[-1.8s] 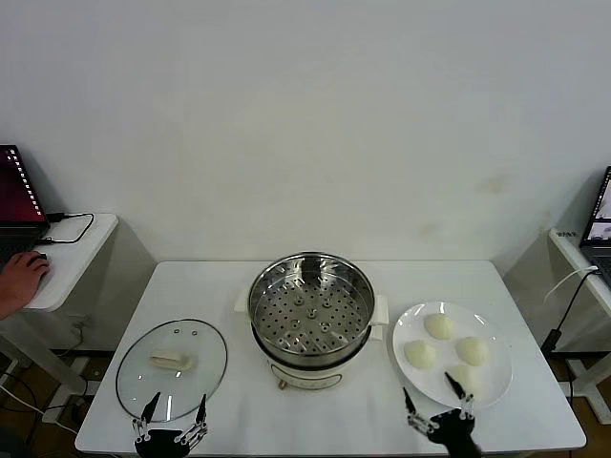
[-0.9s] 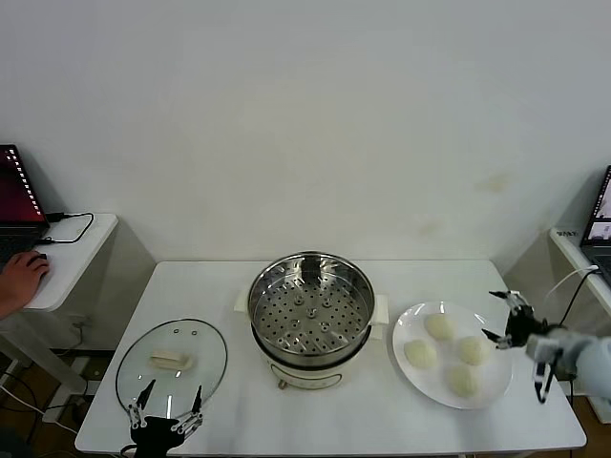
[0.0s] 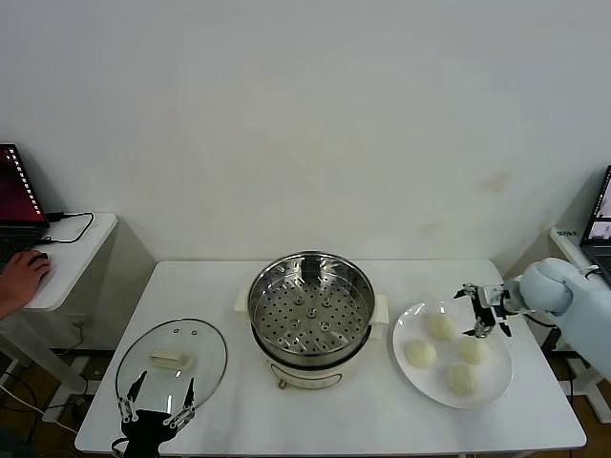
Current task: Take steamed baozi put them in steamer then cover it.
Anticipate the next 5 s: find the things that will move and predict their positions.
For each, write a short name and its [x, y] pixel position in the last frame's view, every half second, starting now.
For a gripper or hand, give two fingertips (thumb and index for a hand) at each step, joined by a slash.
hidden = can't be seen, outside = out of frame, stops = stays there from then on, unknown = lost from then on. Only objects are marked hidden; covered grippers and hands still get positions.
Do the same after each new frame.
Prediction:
white baozi: [439, 326] [439, 326] [438, 326] [438, 324] [444, 298] [404, 248] [325, 246] [296, 272] [304, 277] stops
robot's left gripper: [146, 375]/[192, 381] [143, 374]/[190, 381] [141, 374]/[188, 381] [142, 375]/[188, 381] [141, 374]/[187, 380] [141, 373]/[187, 378] [139, 373]/[185, 376] [137, 373]/[183, 376] [137, 373]/[183, 375] [137, 370]/[184, 373] [140, 364]/[187, 368]
robot's right gripper: [456, 304]/[464, 337] [443, 312]/[452, 344] [438, 313]/[447, 342] [439, 315]/[446, 339] [445, 287]/[452, 312] [396, 229]/[403, 256] [307, 239]/[322, 263] [288, 269]/[311, 285] [294, 274]/[321, 287] [297, 262]/[326, 281] [367, 259]/[386, 292]

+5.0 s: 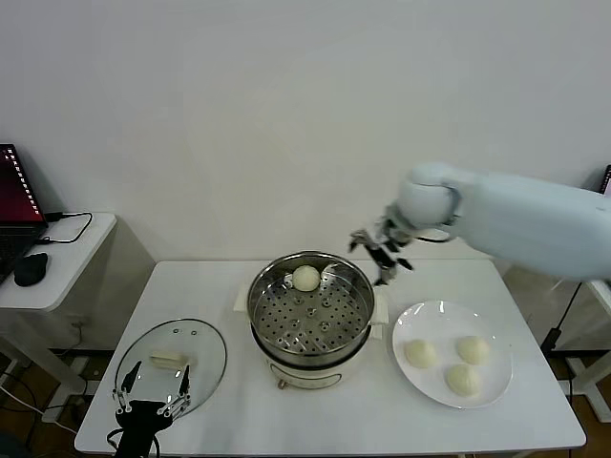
white baozi: [420, 354] [420, 354] [420, 354] [420, 354] [420, 354] [418, 350] [400, 301] [368, 260] [302, 276] [278, 298] [277, 301]
human hand: outside outside [2, 254]/[13, 245] [12, 256]/[33, 249] stops
robot's left gripper: [140, 364]/[187, 368] [142, 365]/[190, 369] [140, 367]/[188, 370] [139, 366]/[187, 369] [140, 367]/[188, 370] [142, 364]/[190, 368] [149, 359]/[196, 364] [145, 355]/[192, 358] [137, 352]/[185, 355] stops
robot's right gripper: [367, 259]/[386, 292] [430, 301]/[445, 337] [435, 327]/[448, 363] [426, 336]/[437, 371] [423, 344]/[430, 371] [425, 341]/[430, 362] [423, 293]/[427, 315] [367, 250]/[372, 274] [304, 269]/[308, 291] [282, 289]/[285, 311] [289, 280]/[295, 314]

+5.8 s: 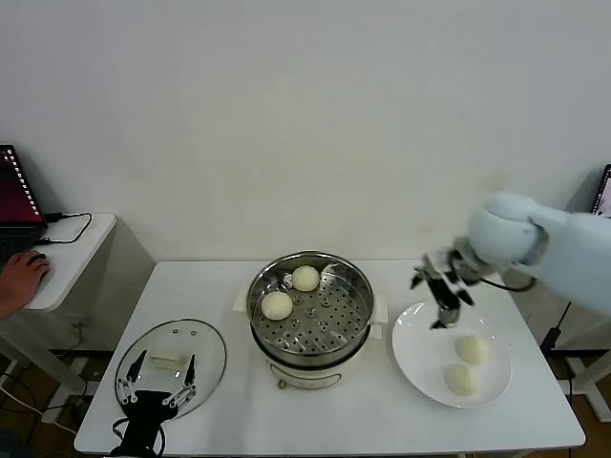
white baozi: [463, 380] [463, 380] [463, 380] [456, 364] [439, 325] [422, 285] [397, 270] [362, 291] [326, 312] [304, 326] [304, 330]
robot's left gripper: [146, 353]/[193, 358] [143, 358]/[190, 363] [140, 359]/[188, 364] [139, 361]/[187, 365] [139, 360]/[187, 364] [140, 356]/[188, 361] [136, 355]/[183, 358] [127, 358]/[176, 360] stops
robot's right gripper: [421, 296]/[437, 334] [457, 343]/[474, 382] [461, 358]/[478, 396] [459, 365]/[473, 397] [460, 364]/[470, 387] [448, 297]/[454, 321] [372, 247]/[380, 270] [311, 281]/[329, 304] [293, 309]/[318, 324] [292, 327]/[322, 338] [301, 308]/[337, 325]

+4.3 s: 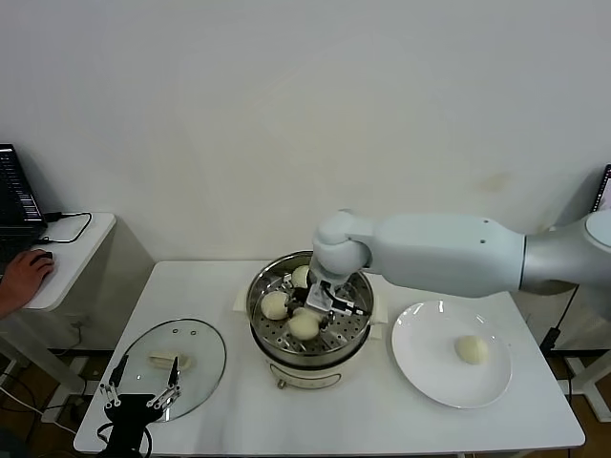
white baozi: [473, 350] [473, 350] [473, 350] [473, 350] [473, 350] [473, 350] [472, 349] [470, 335] [440, 293] [375, 258] [344, 280]
robot's left gripper: [128, 358]/[176, 360] [127, 357]/[176, 359] [131, 352]/[179, 355] stops
robot's right gripper: [293, 322]/[321, 333] [292, 323]/[329, 335] [340, 279]/[369, 307] [438, 285]/[455, 320] [481, 320]/[493, 355] [483, 333]/[492, 367] [477, 338]/[483, 366] [475, 333]/[480, 357] [452, 279]/[456, 304] [368, 246]/[371, 274] [342, 270]/[342, 296]

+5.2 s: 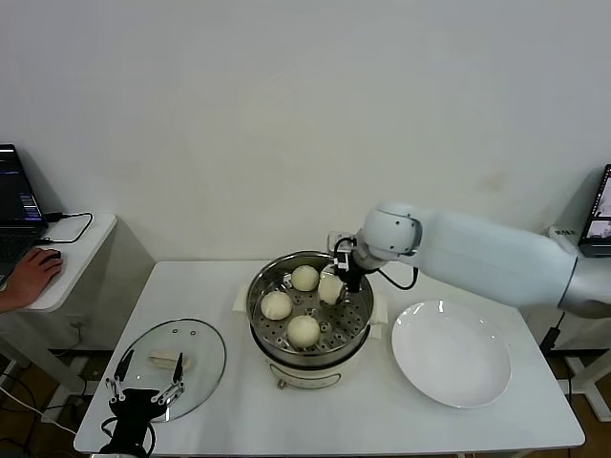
robot's left gripper: [133, 353]/[181, 356] [134, 354]/[181, 357] [135, 353]/[182, 356] [139, 355]/[186, 358] [135, 348]/[181, 353] [130, 354]/[159, 373] [137, 349]/[147, 371] [149, 341]/[153, 363] [158, 332]/[162, 355] [165, 325]/[171, 348] [168, 335]/[171, 345]
robot's right gripper: [340, 279]/[340, 304] [342, 282]/[343, 315] [342, 261]/[338, 297] [368, 222]/[344, 255] [443, 263]/[405, 279] [513, 342]/[469, 343] [534, 376]/[488, 372] [537, 388]/[491, 382] [535, 392]/[489, 386] [528, 394]/[483, 389] [521, 393]/[476, 388]

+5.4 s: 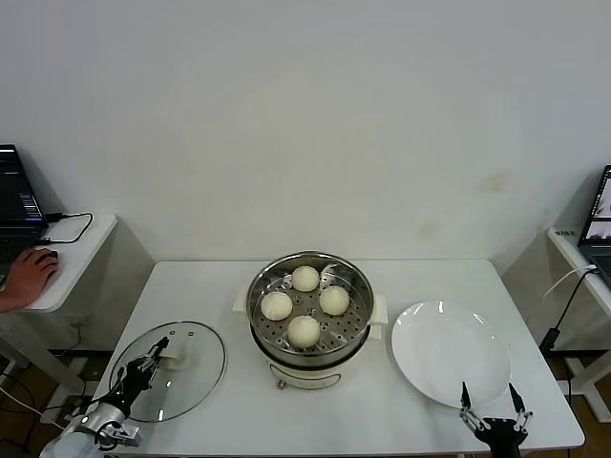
glass lid with cream handle: [167, 371] [183, 348] [200, 325] [216, 302] [264, 297] [296, 298] [308, 302] stops
robot's left gripper: [168, 340]/[169, 342] [154, 323]/[155, 325] [153, 283]/[155, 285] [203, 264]/[205, 266] [264, 258]/[264, 261] [295, 257]/[295, 259] [311, 263]/[311, 266] [314, 267]/[314, 269] [313, 266]/[313, 269] [315, 264]/[315, 273] [299, 263]/[305, 290]
robot's right gripper: [515, 390]/[471, 386] [503, 382]/[458, 382] [491, 380]/[447, 381] [476, 381]/[433, 383] [464, 383]/[423, 386] [458, 385]/[417, 389] [456, 388]/[415, 392] [453, 390]/[413, 395] [452, 391]/[411, 396] stops

